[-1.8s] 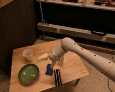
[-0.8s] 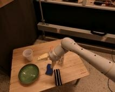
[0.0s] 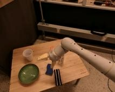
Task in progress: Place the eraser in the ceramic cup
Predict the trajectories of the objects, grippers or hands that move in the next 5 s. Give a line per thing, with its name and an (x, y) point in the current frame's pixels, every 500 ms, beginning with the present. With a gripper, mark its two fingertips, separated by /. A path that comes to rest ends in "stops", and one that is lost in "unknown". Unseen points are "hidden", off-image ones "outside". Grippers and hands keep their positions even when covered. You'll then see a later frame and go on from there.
robot's right gripper: (50, 67)/(38, 61) (50, 67)/(38, 61) (55, 63)/(41, 60) (64, 65)/(50, 62) (64, 65)/(50, 62) (62, 71)/(48, 71) (61, 77)/(48, 78) (59, 75)/(47, 77) (62, 76)/(50, 78) (63, 77)/(50, 79) (60, 79)/(55, 80)

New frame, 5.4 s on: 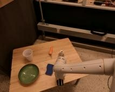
black and white striped eraser: (60, 77) (57, 72) (52, 65) (44, 60) (41, 58) (36, 56) (34, 55) (31, 54) (28, 53) (26, 54) (26, 55)
robot's right gripper: (60, 79)/(59, 79) (58, 73)/(57, 73) (49, 65)/(49, 65) (42, 61)/(41, 61) (39, 59)/(38, 58) (34, 57)/(33, 56) (31, 55)/(30, 55) (29, 54)/(28, 53) (26, 53)/(25, 52) (24, 54)/(23, 54) (24, 56)/(24, 56)

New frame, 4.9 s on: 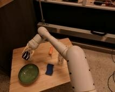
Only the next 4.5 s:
black and white striped eraser: (26, 55) (26, 56) (26, 56) (27, 55) (28, 53) (28, 53) (28, 54) (28, 55) (28, 58) (25, 62)
white cup: (28, 55) (28, 55) (28, 55) (29, 55) (29, 55) (29, 55) (28, 55) (28, 55) (28, 57) (26, 59)
robot's right gripper: (24, 56)/(24, 55) (24, 57)/(23, 56) (24, 57)/(23, 57) (25, 56)/(24, 55) (27, 53)/(26, 52) (24, 54)/(23, 53) (29, 57)/(21, 52) (33, 58)/(22, 51) (33, 59)/(22, 51) (36, 58)/(26, 50)

